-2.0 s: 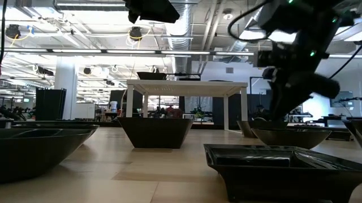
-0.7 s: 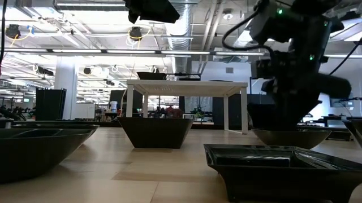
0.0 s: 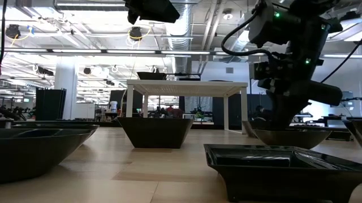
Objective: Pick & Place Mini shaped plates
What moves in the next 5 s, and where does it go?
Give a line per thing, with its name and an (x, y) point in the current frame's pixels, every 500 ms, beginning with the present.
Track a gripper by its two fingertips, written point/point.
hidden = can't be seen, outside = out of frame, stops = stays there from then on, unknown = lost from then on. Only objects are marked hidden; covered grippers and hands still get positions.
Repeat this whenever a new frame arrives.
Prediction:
black square mini bowl: (266, 129) (231, 92) (204, 68) (201, 65) (196, 65) (190, 65) (186, 71) (175, 70) (163, 67) (156, 64) (153, 70)
robot's left gripper: (176, 20)/(179, 17) (177, 21)/(176, 14) (186, 37)/(183, 31) (190, 52)/(188, 48) (188, 53)/(187, 51) (186, 54)/(186, 54) (184, 56)/(184, 56) (197, 32)/(197, 32) (161, 44)/(161, 44) (158, 58)/(158, 58) (155, 65)/(155, 65)
robot's right gripper: (274, 130)/(274, 130) (250, 91)/(250, 91) (221, 67)/(221, 67) (220, 68)/(220, 68) (216, 68)/(216, 68) (211, 65)/(209, 65) (215, 63)/(208, 62) (264, 25)/(256, 26) (254, 46)/(250, 46) (254, 49)/(250, 49) (254, 49)/(250, 49)

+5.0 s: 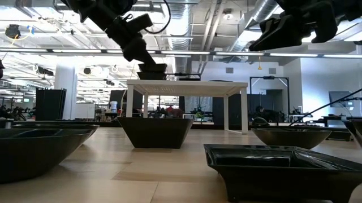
black square mini bowl: (156, 133) (156, 133) (156, 133) (156, 133) (156, 133) (155, 133) (157, 132) (178, 73) (165, 41) (154, 58) (151, 65)
robot's left gripper: (155, 65)/(155, 65) (155, 65)/(155, 67) (170, 40)/(171, 40) (161, 36)/(158, 30) (148, 104)/(145, 100) (149, 127)/(146, 126) (151, 124)/(150, 124) (178, 34)/(178, 34) (164, 22)/(164, 22) (149, 58)/(149, 58) (149, 60)/(149, 60)
robot's right gripper: (254, 49)/(250, 49) (254, 49)/(250, 49) (249, 69)/(245, 68) (243, 71)/(239, 71) stops

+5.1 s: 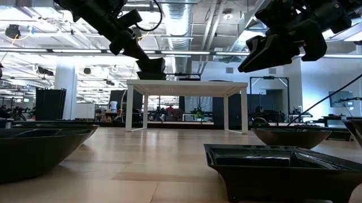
black square mini bowl: (151, 65) (151, 66) (151, 74) stops
black round shallow dish: (291, 138) (291, 138) (291, 138) (291, 138) (291, 138) (291, 138) (291, 138) (290, 138) (285, 138) (279, 138) (277, 138)
robot's left gripper: (149, 60)/(149, 60) (149, 59)/(149, 60) (154, 70)/(155, 71) (161, 52)/(161, 52) (166, 38)/(164, 37) (165, 33)/(163, 31) (165, 32)/(164, 31) (165, 32)/(164, 30) (166, 31)/(165, 29) stops
robot's right gripper: (242, 70)/(238, 70) (242, 70)/(238, 70) (242, 70)/(238, 70) (242, 70)/(238, 70) (241, 66)/(237, 66) (285, 47)/(269, 54) (324, 105)/(297, 107) (349, 127)/(318, 125) (327, 135)/(308, 130) (317, 129)/(300, 125) (320, 121)/(301, 116)

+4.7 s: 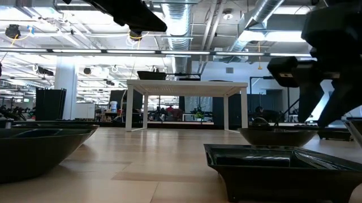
black round shallow dish: (277, 138) (278, 138) (268, 133) (239, 103) (215, 57) (221, 54) (221, 68) (221, 74) (221, 80) (221, 83) (221, 83)
robot's left gripper: (167, 29)/(166, 27) (167, 28)/(166, 27) (168, 27)/(167, 25) (168, 27)/(167, 25) (168, 26)/(167, 25) (169, 26)/(168, 24) (169, 25)/(168, 23) (169, 25)/(168, 23) (166, 31)/(165, 30) (167, 30)/(166, 28) (168, 15)/(166, 10)
robot's right gripper: (318, 125)/(301, 122) (321, 131)/(302, 125) (297, 144)/(287, 139) (241, 97)/(240, 96) (212, 48)/(212, 48) (218, 50)/(218, 50) (216, 64)/(216, 64) (212, 71)/(212, 71) (212, 71)/(212, 71) (208, 64)/(210, 63) (233, 27)/(232, 29)

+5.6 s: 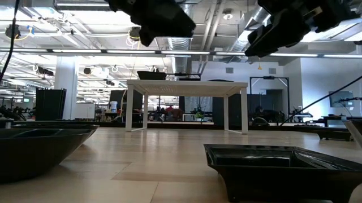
black round shallow dish: (55, 137) (55, 137) (55, 137) (53, 137) (51, 137) (58, 135) (136, 102) (197, 79) (202, 81) (205, 81) (215, 73)
robot's left gripper: (193, 34)/(195, 28) (112, 94)/(116, 89) (101, 123)/(104, 121) (97, 124)/(100, 122) (76, 132)/(76, 132) (65, 134)/(65, 134) (145, 85)/(145, 85) (194, 68)/(194, 68) (197, 67)/(197, 67) (198, 68)/(198, 68) (201, 67)/(201, 67)
robot's right gripper: (252, 51)/(246, 54) (252, 51)/(246, 54) (252, 51)/(246, 54) (252, 51)/(246, 54) (252, 50)/(246, 53) (252, 50)/(246, 53) (250, 33)/(242, 37) (233, 51)/(223, 53) (219, 64)/(210, 65) (217, 67)/(216, 67) (217, 78)/(217, 78)

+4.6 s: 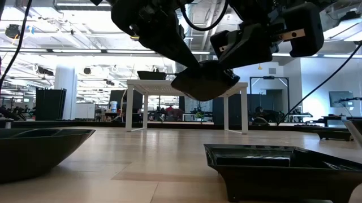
black round shallow dish: (205, 81) (217, 71) (229, 61) (227, 41) (222, 64) (220, 76) (220, 79) (222, 81) stops
robot's left gripper: (199, 68)/(199, 68) (201, 68)/(202, 67) (201, 68)/(202, 67) (201, 70)/(202, 70) (202, 72)/(204, 72) stops
robot's right gripper: (216, 68)/(215, 68) (219, 81)/(219, 81) (239, 54)/(239, 54) (224, 37)/(224, 37) (217, 66)/(217, 66) (218, 71)/(218, 71) (219, 73)/(219, 70) (219, 71)/(219, 68) (244, 24)/(241, 25) (316, 91)/(313, 90) (335, 128)/(335, 124)

